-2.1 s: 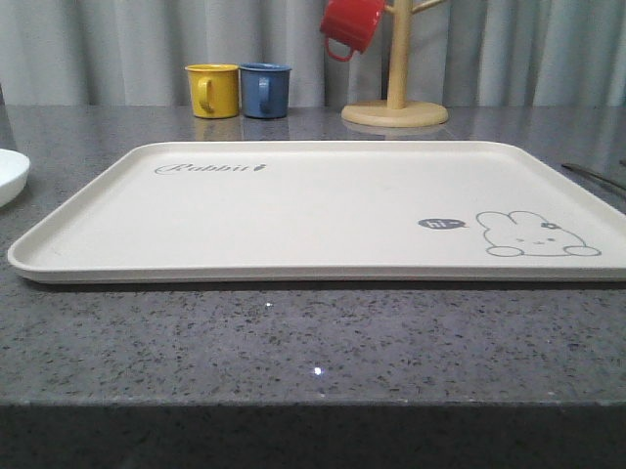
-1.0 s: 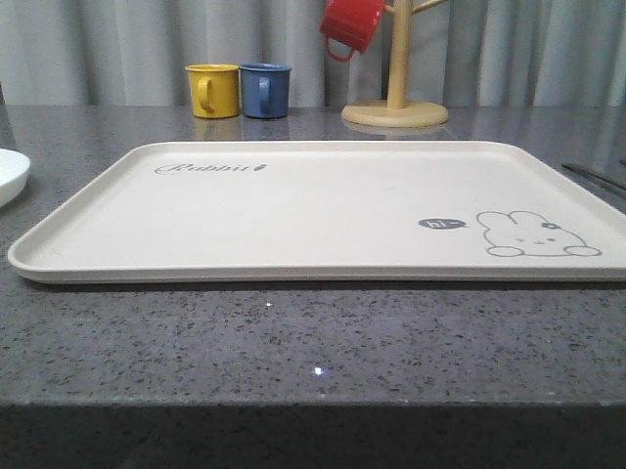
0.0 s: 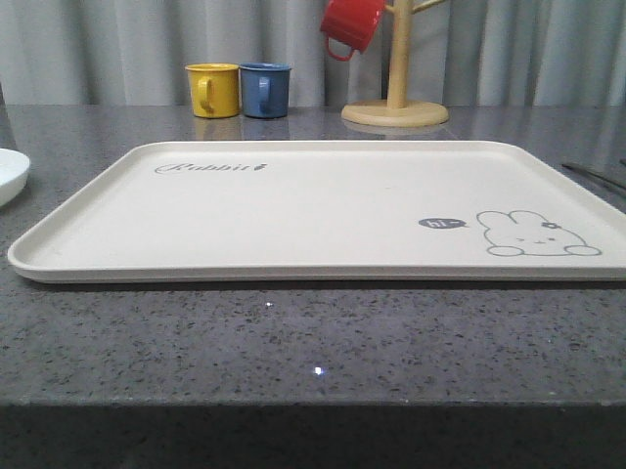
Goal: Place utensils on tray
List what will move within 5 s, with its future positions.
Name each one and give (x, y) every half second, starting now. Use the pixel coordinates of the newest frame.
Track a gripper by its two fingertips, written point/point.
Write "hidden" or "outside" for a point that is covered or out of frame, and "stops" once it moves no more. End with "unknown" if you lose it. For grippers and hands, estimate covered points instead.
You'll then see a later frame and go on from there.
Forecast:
white plate: (10, 177) (10, 177) (10, 177) (10, 177) (10, 177) (10, 177) (26, 60) (128, 32) (229, 159) (226, 177) (223, 193)
robot's left gripper: outside outside outside outside outside/(2, 181) outside (2, 23)/(3, 23) outside (308, 152)/(309, 152) (299, 190)/(303, 193) (324, 73)/(348, 81)

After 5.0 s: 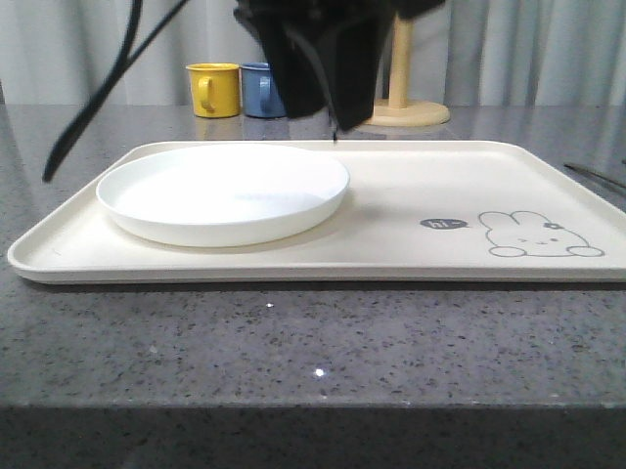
metal fork: (601, 178) (601, 178) (601, 178) (601, 178) (601, 178) (601, 178) (601, 178) (601, 178) (601, 178) (599, 129) (560, 102)
robot's left gripper: (324, 84)/(350, 94) outside outside outside outside stops
robot's right gripper: outside outside outside outside outside outside outside outside outside outside (529, 73)/(539, 74)

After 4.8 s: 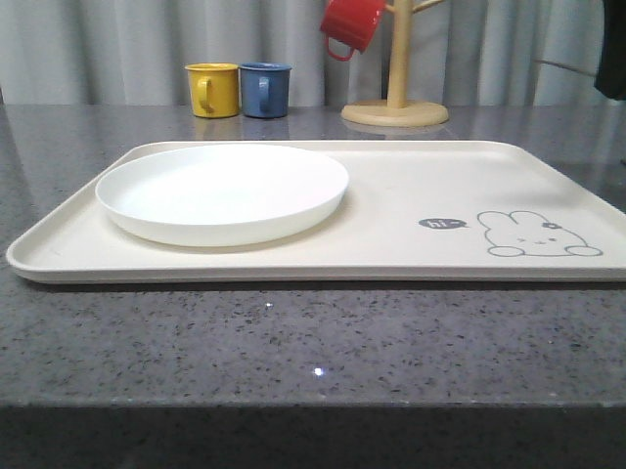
metal fork: (599, 76) (517, 130) (435, 185) (401, 207) stops
pair of metal chopsticks: (623, 162) (623, 162) (623, 162) (623, 162) (623, 162) (623, 162) hidden hidden hidden (499, 193) (489, 204)
robot's right gripper: (624, 91)/outside (418, 105)/(428, 106) (404, 176)/(414, 176) (392, 187)/(414, 188) (418, 71)/(459, 72) outside outside outside outside (502, 193)/(524, 195) (482, 201)/(503, 204)

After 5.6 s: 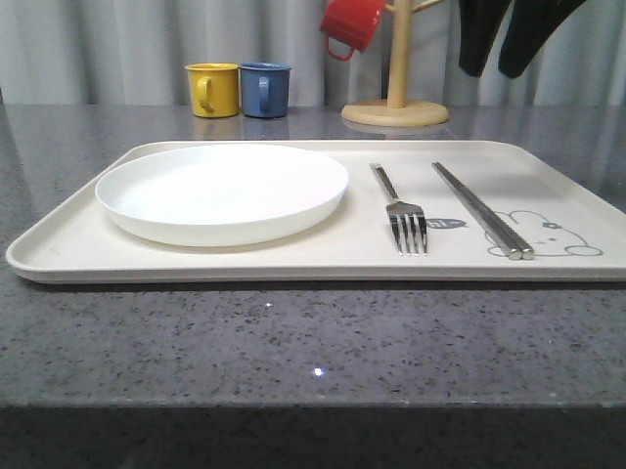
metal spoon: hidden hidden hidden hidden hidden (604, 33) (568, 154) (563, 197) (563, 208) stops
robot's right gripper: (476, 65)/(516, 66) outside outside outside outside outside (542, 134)/(552, 135) (540, 180)/(550, 180) (538, 185)/(551, 185) (514, 127)/(556, 129) outside

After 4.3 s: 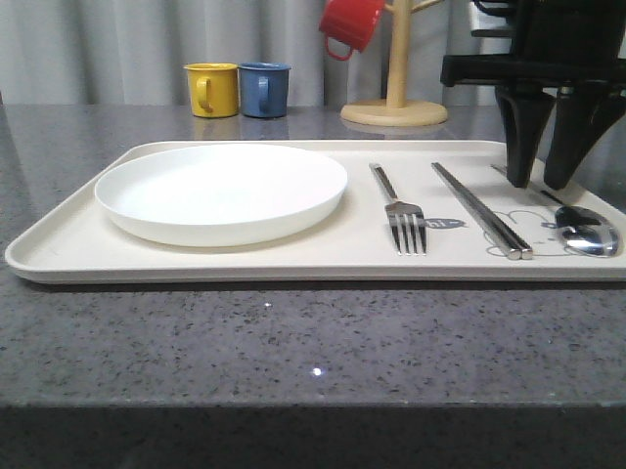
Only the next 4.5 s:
robot's right gripper: (521, 177)/(561, 179) outside outside outside outside outside outside outside outside outside

